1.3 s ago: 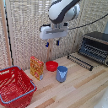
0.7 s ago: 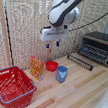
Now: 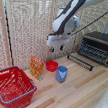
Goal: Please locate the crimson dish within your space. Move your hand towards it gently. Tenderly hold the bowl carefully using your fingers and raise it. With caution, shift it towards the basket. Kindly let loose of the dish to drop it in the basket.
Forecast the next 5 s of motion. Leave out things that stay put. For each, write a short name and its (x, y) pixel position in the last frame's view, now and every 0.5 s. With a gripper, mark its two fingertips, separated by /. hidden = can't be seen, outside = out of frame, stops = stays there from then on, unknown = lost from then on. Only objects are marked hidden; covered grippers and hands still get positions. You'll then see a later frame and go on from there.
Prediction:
small red bowl: (52, 66) (52, 66) (52, 66) (52, 66) (51, 66) (50, 61) (50, 51) (49, 42) (42, 38) (31, 40) (19, 49)
gripper: (61, 49)/(53, 51) (62, 54)/(54, 56) (61, 60)/(54, 61) (60, 64)/(53, 65) (57, 66)/(56, 66) (57, 60)/(57, 60) (58, 50)/(58, 50) (57, 40)/(57, 40) (50, 37)/(50, 37) (40, 39)/(39, 39) (28, 47)/(27, 47)

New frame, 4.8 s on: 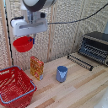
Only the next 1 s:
small red bowl: (23, 44) (13, 56) (11, 68)
gripper: (32, 43)/(32, 43) (23, 54)/(23, 54) (20, 66)/(20, 66)

